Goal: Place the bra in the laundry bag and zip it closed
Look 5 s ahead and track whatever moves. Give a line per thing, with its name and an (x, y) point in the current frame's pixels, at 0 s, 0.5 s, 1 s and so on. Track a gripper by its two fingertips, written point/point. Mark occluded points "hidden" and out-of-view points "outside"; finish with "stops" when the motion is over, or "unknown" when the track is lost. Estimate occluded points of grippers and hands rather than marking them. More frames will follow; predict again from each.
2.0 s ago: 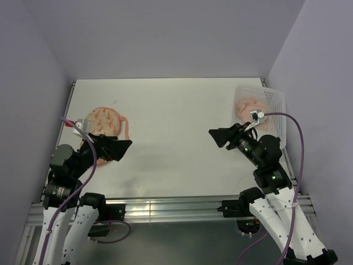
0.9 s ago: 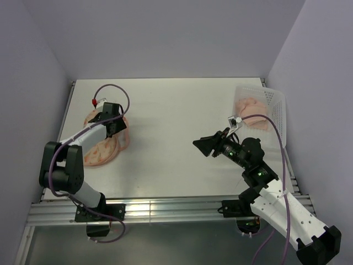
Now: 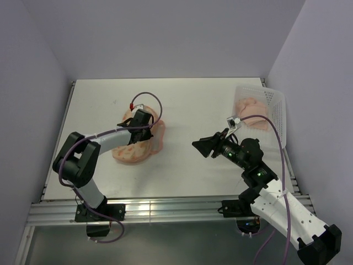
peach patterned laundry bag: (138, 135) (153, 134) (152, 137) (139, 136) (130, 134) (138, 136) (138, 136) (138, 136) (138, 136) (138, 136) (135, 135)
robot's left gripper: (148, 136)/(148, 136) (165, 129)/(165, 129) (155, 127)/(155, 127) (116, 120)/(116, 120) (84, 134)/(94, 119) (94, 107)/(109, 96) (141, 124)/(158, 125) (144, 131)/(153, 132) (147, 134)/(147, 134) (144, 125)/(144, 125) (135, 121)/(135, 121)
robot's right gripper: (193, 142)/(200, 139) (189, 144)/(199, 143) (190, 145)/(201, 145) (177, 140)/(189, 141) (172, 139)/(184, 138) (167, 132)/(173, 131) (171, 140)/(174, 140) (173, 140)/(176, 140) (165, 142)/(172, 142) (155, 141)/(163, 141) (155, 140)/(155, 140)

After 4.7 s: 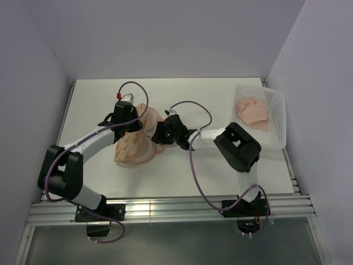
peach patterned laundry bag: (138, 136) (133, 134) (130, 134) (128, 133) (128, 135) (129, 137) (127, 138) (125, 136) stops
robot's left gripper: (142, 125)/(142, 125) (123, 117)/(123, 117) (110, 122)/(110, 122) (110, 120)/(110, 120) (97, 124)/(97, 124) (96, 127)/(100, 125) (92, 127)/(106, 117) (79, 121)/(92, 108) (110, 125)/(121, 120) (127, 137)/(137, 142) (135, 148)/(143, 157)
robot's right gripper: (152, 139)/(159, 140) (157, 142)/(157, 142) (149, 139)/(160, 139) (147, 131)/(153, 131) (154, 133)/(154, 133) (155, 135)/(155, 135) (157, 137)/(157, 137) (154, 133)/(154, 133) (151, 129)/(164, 128) (235, 91)/(237, 92) (249, 108)/(257, 113)

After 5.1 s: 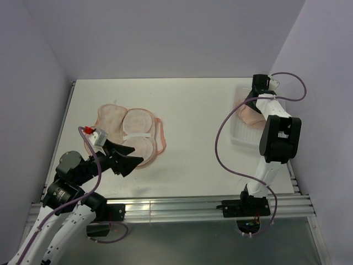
pink bra: (253, 113) (252, 113) (248, 108) (244, 103) (218, 134) (194, 146) (191, 148) (191, 148) (191, 148) (193, 148) (184, 157)
robot's left gripper: (134, 148)/(143, 157) (133, 147)/(143, 155) (132, 146)/(142, 152) (132, 145)/(142, 150) (130, 143)/(140, 147) stops
robot's right gripper: (250, 106)/(259, 111) (241, 106)/(247, 109) (244, 109)/(244, 109) (253, 79)/(253, 79) (232, 88)/(232, 88) (201, 121)/(213, 124) (193, 145)/(202, 144) (190, 134)/(197, 133) (190, 138)/(194, 137) (192, 137)/(192, 137) (188, 132)/(188, 132)

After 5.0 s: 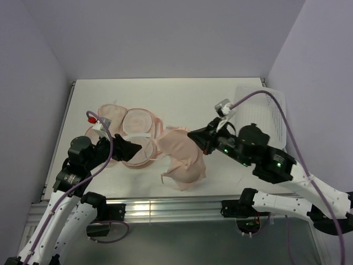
pink bra: (183, 157) (191, 150) (190, 134) (190, 130) (190, 130) (190, 130) (190, 130) (189, 130) (188, 140) (190, 158) (193, 152)
robot's left gripper: (130, 143)/(141, 146) (130, 143)/(141, 145) (131, 143)/(142, 145) (132, 143)/(142, 145) (130, 141)/(141, 142) (130, 141)/(141, 142) (130, 141)/(141, 142) (130, 141)/(142, 142) (131, 141)/(142, 142) (150, 133)/(159, 137) (166, 147)/(174, 156)
robot's right gripper: (189, 132)/(189, 132) (196, 124)/(196, 124) (196, 107)/(196, 107) (194, 101)/(206, 103) (189, 143)/(193, 142) (187, 156)/(195, 153) (185, 159)/(193, 155) (186, 155)/(194, 152) (190, 153)/(190, 153) (197, 139)/(197, 139) (197, 133)/(197, 133)

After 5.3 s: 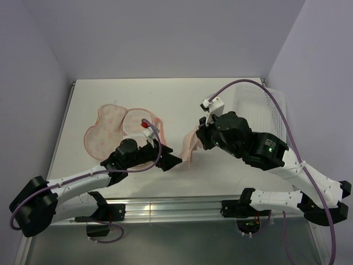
pink bra: (194, 144) (198, 148) (194, 142) (194, 145) (194, 152) (194, 158) (194, 168) (193, 178) (187, 167) (186, 169) (191, 164)
robot's left gripper: (173, 150)/(182, 160) (179, 147)/(188, 155) (184, 146)/(191, 151) (189, 147)/(189, 147) (192, 158)/(192, 158) (194, 156)/(194, 156) (186, 161)/(186, 161) (187, 163)/(187, 163) (188, 161)/(188, 161) (188, 161)/(188, 161) (177, 140)/(182, 159)
robot's right gripper: (196, 132)/(196, 132) (196, 130)/(196, 130) (198, 125)/(198, 125) (203, 130)/(203, 130) (201, 112)/(201, 112) (197, 119)/(209, 115) (189, 144)/(193, 124) (196, 165)/(192, 141) (190, 163)/(191, 143) (187, 171)/(189, 155) (186, 160)/(186, 160)

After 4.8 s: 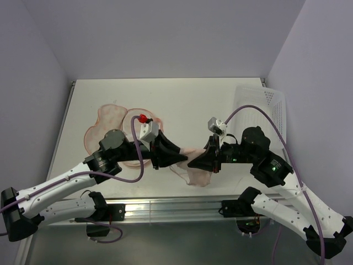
pink bra: (195, 166) (182, 160) (182, 152) (183, 153) (191, 166) (190, 185) (166, 182) (177, 179) (173, 189) (172, 190) (164, 171)
robot's left gripper: (187, 152)/(187, 157) (150, 132)/(162, 143) (165, 157)/(171, 162) (179, 165)/(184, 171) (190, 186)/(190, 186) (190, 171)/(190, 171) (179, 161)/(179, 161) (172, 169)/(172, 169) (178, 175)/(178, 175) (179, 173)/(179, 173) (145, 141)/(158, 151)
robot's right gripper: (188, 163)/(188, 163) (177, 156)/(177, 156) (177, 148)/(177, 148) (178, 149)/(178, 149) (186, 155)/(186, 155) (184, 165)/(196, 158) (194, 161)/(202, 149) (184, 174)/(188, 155) (182, 187)/(180, 163) (171, 173)/(171, 171) (154, 160)/(154, 160)

